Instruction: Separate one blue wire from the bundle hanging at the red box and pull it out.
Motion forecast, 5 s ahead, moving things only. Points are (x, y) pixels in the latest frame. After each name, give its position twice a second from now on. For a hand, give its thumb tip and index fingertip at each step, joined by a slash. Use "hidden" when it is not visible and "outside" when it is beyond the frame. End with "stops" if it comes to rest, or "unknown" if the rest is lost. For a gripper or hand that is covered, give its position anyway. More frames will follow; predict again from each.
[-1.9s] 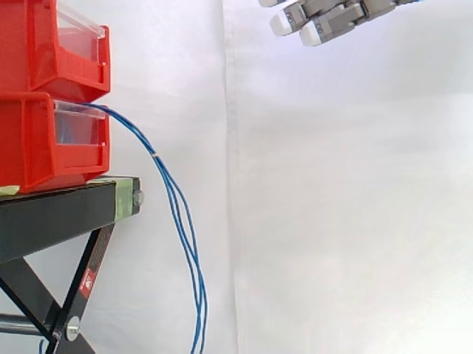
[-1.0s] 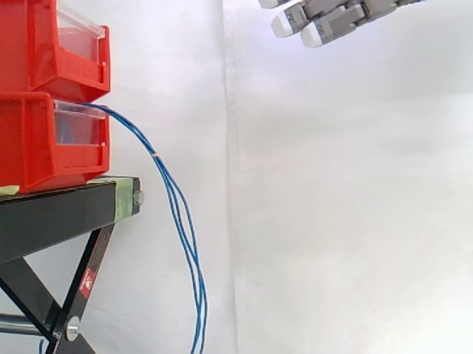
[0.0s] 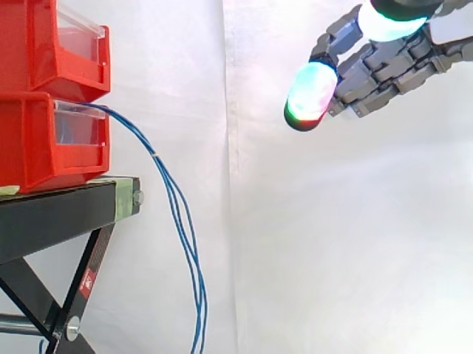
five-fingered robot hand: (378, 21)/(303, 111) (353, 59)/(291, 126) (303, 119)/(258, 164) (260, 144)/(227, 177) (230, 135)/(206, 164) (197, 131)/(182, 157) (159, 143)/(153, 168) (157, 140)/(154, 166) (146, 148)/(143, 174) (142, 155)/(137, 183) (148, 162)/(141, 192)

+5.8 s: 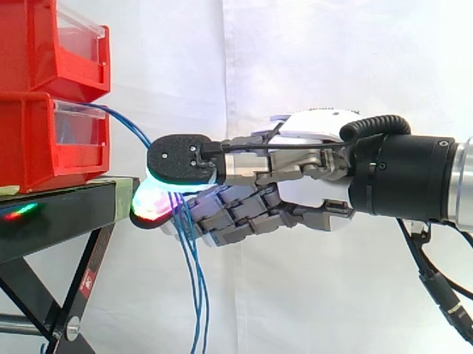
blue wire bundle: (179, 217) (179, 216) (178, 216) (178, 217) (179, 216) (179, 216) (174, 216) (170, 217) (170, 217) (183, 213) (212, 210)
five-fingered robot hand: (159, 173)/(147, 206) (152, 155)/(145, 190) (148, 152)/(143, 185) (148, 154)/(143, 185) (146, 150)/(143, 180) (145, 153)/(143, 182) (136, 147)/(132, 176) (141, 151)/(132, 181) (144, 151)/(131, 182) (144, 134)/(127, 164) (146, 132)/(130, 163)

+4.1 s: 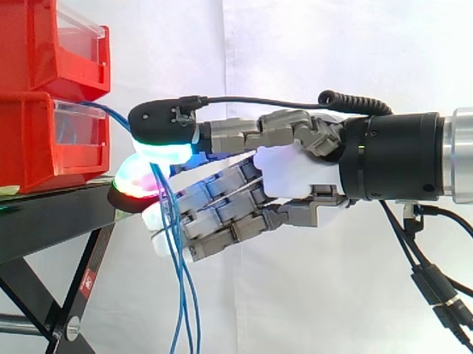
blue wire bundle: (170, 217) (186, 212) (219, 209) (245, 208) (216, 212) (188, 216) (183, 215) (200, 214) (219, 212) (233, 210) (238, 209)
five-fingered robot hand: (144, 150)/(131, 182) (143, 130)/(126, 160) (147, 133)/(131, 164) (148, 137)/(132, 167) (148, 139)/(132, 168) (148, 139)/(132, 169) (148, 139)/(131, 168) stops

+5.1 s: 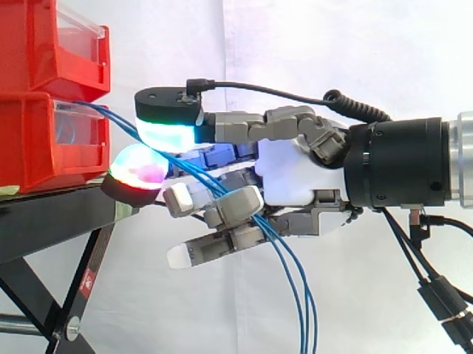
blue wire bundle: (239, 209) (239, 209) (251, 199) (273, 195) (283, 193) (288, 191) (279, 181) (276, 178) (279, 180) (276, 179) (274, 177)
five-fingered robot hand: (148, 135)/(131, 166) (148, 136)/(131, 167) (161, 109)/(145, 143) (183, 92)/(170, 128) (193, 78)/(186, 115) (200, 71)/(197, 109) (195, 60)/(192, 97) (192, 60)/(190, 94) (194, 62)/(192, 97) (194, 55)/(191, 91) (194, 49)/(190, 86)

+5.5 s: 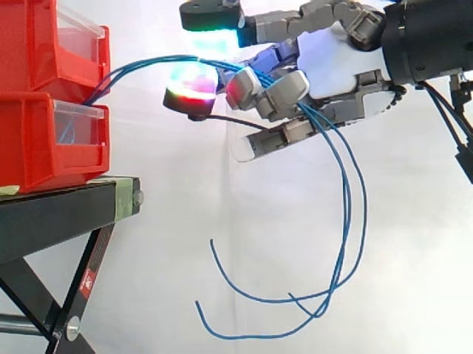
five-fingered robot hand: (194, 42)/(188, 80) (195, 41)/(190, 81) (195, 40)/(191, 82) (196, 39)/(192, 83) (197, 41)/(193, 82) (197, 43)/(193, 82) (199, 45)/(195, 83) stops

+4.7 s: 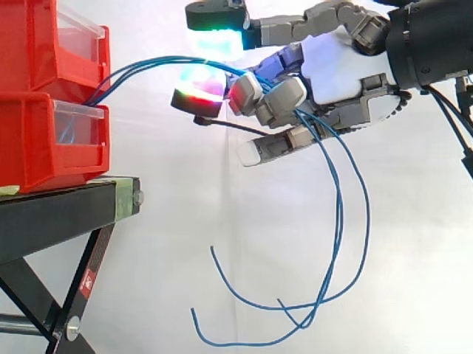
blue wire bundle: (268, 180) (266, 180) (262, 181) (263, 182) (263, 183) (264, 181) (259, 181) (253, 185) (251, 187) (249, 188) (249, 181)
five-fingered robot hand: (199, 43)/(198, 83) (200, 46)/(199, 83) (200, 49)/(200, 86) (200, 41)/(200, 85) (200, 33)/(201, 84) (199, 33)/(202, 81) (200, 44)/(202, 80) (200, 46)/(201, 81) (199, 45)/(201, 81) (199, 47)/(200, 82) (200, 35)/(200, 73)

